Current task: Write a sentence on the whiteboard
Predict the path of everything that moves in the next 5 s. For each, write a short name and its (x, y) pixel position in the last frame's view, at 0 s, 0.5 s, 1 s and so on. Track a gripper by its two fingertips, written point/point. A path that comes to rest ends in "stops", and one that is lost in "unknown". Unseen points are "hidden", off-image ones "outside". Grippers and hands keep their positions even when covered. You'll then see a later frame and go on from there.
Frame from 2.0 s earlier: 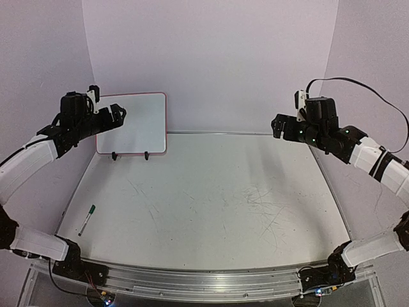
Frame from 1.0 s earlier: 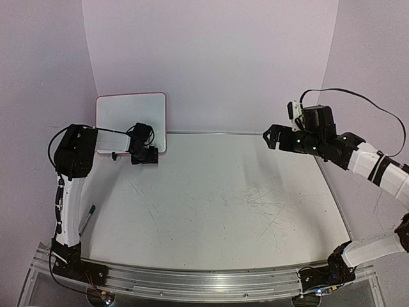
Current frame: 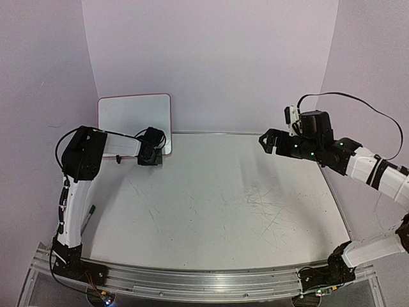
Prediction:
red-framed whiteboard: (135, 125) (159, 143) (190, 157) (203, 163) (205, 163) (205, 163) (205, 163) (206, 164) (212, 167) (215, 168) (217, 168)
robot's left gripper: (151, 161)/(154, 161) (188, 187)/(191, 187) (220, 207)/(223, 206) (227, 212)/(241, 209) (212, 212)/(237, 221) (151, 161)/(178, 164) (140, 159)/(167, 159) (125, 159)/(152, 157) (106, 165)/(131, 159) (136, 183)/(150, 177) (157, 195)/(173, 192)
robot's right gripper: (260, 139)/(282, 144) (259, 154)/(280, 157) (266, 153)/(288, 156) (274, 153)/(296, 156) (262, 170)/(283, 169) (230, 206)/(242, 205) (225, 205)/(234, 204) (228, 201)/(231, 201) (237, 203)/(240, 203) (242, 203)/(256, 200) (256, 182)/(275, 182)

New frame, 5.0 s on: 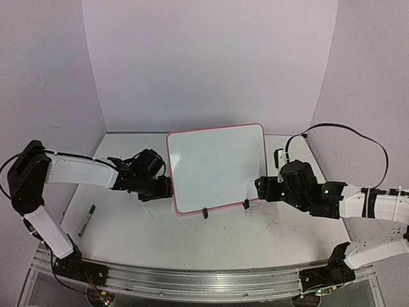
white marker pen: (86, 221) (86, 221) (86, 221) (86, 221) (90, 222) (99, 220) (121, 174) (144, 145) (153, 140) (186, 141) (207, 175)
green marker cap: (92, 209) (92, 209) (92, 209) (92, 209) (93, 210) (96, 208) (113, 161) (132, 131) (139, 125) (170, 131) (187, 173)
robot's left gripper: (157, 195)/(173, 192) (122, 188)/(143, 182) (73, 203)/(94, 192) (80, 217)/(100, 209) (90, 215)/(101, 210) (95, 214)/(97, 213) (110, 166)/(111, 164) (138, 131)/(139, 129) (146, 130)/(146, 128) (146, 143)/(155, 128) (191, 185)/(192, 183)
robot's right gripper: (256, 182)/(275, 182) (257, 184)/(276, 182) (256, 180)/(276, 178) (261, 174)/(281, 172) (263, 174)/(282, 172) (257, 179)/(277, 176) (231, 171)/(248, 164) (160, 162)/(174, 153) (155, 151)/(159, 149) (190, 152)/(191, 151) (227, 189)/(227, 188)

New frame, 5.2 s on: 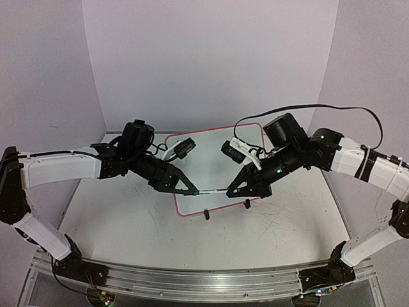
white marker pen: (215, 191) (215, 192) (216, 178) (219, 139) (220, 131) (220, 128) (222, 128) (222, 130) (222, 132) (222, 134) (226, 136)
green marker cap: (194, 193) (193, 194) (194, 182) (198, 150) (199, 144) (200, 143) (200, 143) (200, 145) (199, 146) (199, 149) (196, 153)
robot's left gripper: (197, 191)/(194, 191) (197, 195)/(195, 194) (197, 194)/(197, 195) (201, 148)/(201, 149) (202, 143)/(202, 143) (202, 141)/(202, 142) (202, 143)/(202, 144) (201, 146)/(201, 147) (201, 147)/(201, 147) (200, 150)/(200, 151) (199, 152)/(199, 152)
robot's right gripper: (228, 194)/(228, 193) (229, 195)/(229, 194) (228, 193)/(229, 189) (218, 163)/(224, 161) (208, 142)/(207, 141) (206, 138)/(205, 137) (205, 138)/(206, 137) (205, 136)/(205, 134) (204, 139)/(204, 138) (204, 143)/(204, 142) (204, 145)/(204, 144)

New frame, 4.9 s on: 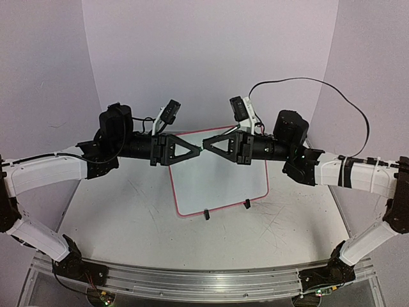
white marker pen: (222, 136) (259, 130) (292, 121) (271, 131) (261, 135) (258, 138) (248, 139) (224, 137) (217, 137) (211, 138) (207, 138)
green marker cap: (198, 150) (191, 162) hidden hidden (146, 212) stops
robot's left gripper: (199, 152)/(199, 152) (180, 165)/(180, 166) (137, 185)/(140, 184) (143, 207)/(145, 206) (143, 210)/(147, 209) (132, 197)/(146, 194) (137, 171)/(149, 166) (160, 174)/(166, 172) (171, 168)/(173, 168) (173, 168)/(174, 168) (174, 172)/(175, 173)
robot's right gripper: (204, 144)/(204, 144) (270, 119)/(270, 119) (290, 118)/(290, 118) (258, 133)/(259, 133) (251, 136)/(252, 135) (246, 143)/(247, 142) (232, 143)/(233, 143) (213, 140)/(215, 139) (207, 142)/(209, 141) (202, 140)/(203, 140) (199, 141)/(200, 140)

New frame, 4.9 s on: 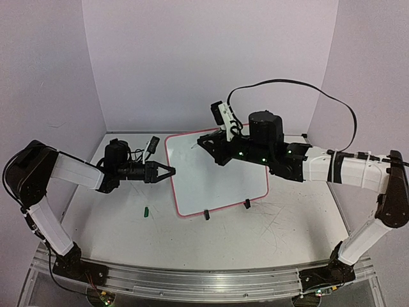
white marker pen: (206, 139) (209, 137) (203, 135) (185, 143) (184, 141) (185, 138) (185, 137) (184, 137) (184, 138) (183, 140) (182, 150)
robot's right gripper: (199, 141)/(200, 140) (201, 139)/(202, 138) (198, 135)/(199, 134) (178, 148)/(179, 146) (179, 142)/(180, 141) (180, 139)/(181, 138) (180, 137)/(181, 136) (179, 139)/(181, 138) (179, 138)/(181, 137) (179, 140)/(181, 139) (178, 150)/(179, 149)

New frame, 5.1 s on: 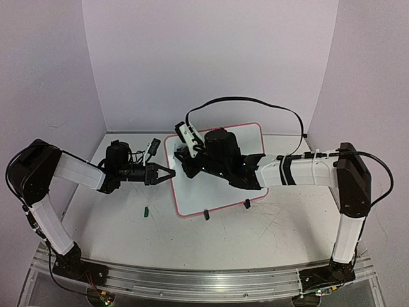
white marker pen: (181, 152) (182, 153) (192, 150) (204, 140) (199, 141) (199, 138) (196, 140) (194, 143) (193, 149) (196, 151) (199, 150)
robot's right gripper: (177, 153)/(179, 152) (178, 154)/(179, 153) (186, 152)/(188, 151) (197, 142)/(198, 142) (194, 143)/(196, 142) (194, 140)/(195, 139) (192, 140)/(194, 140) (189, 145)/(191, 144) (189, 150)/(191, 150) (193, 152)/(195, 152) (196, 149)/(198, 149)

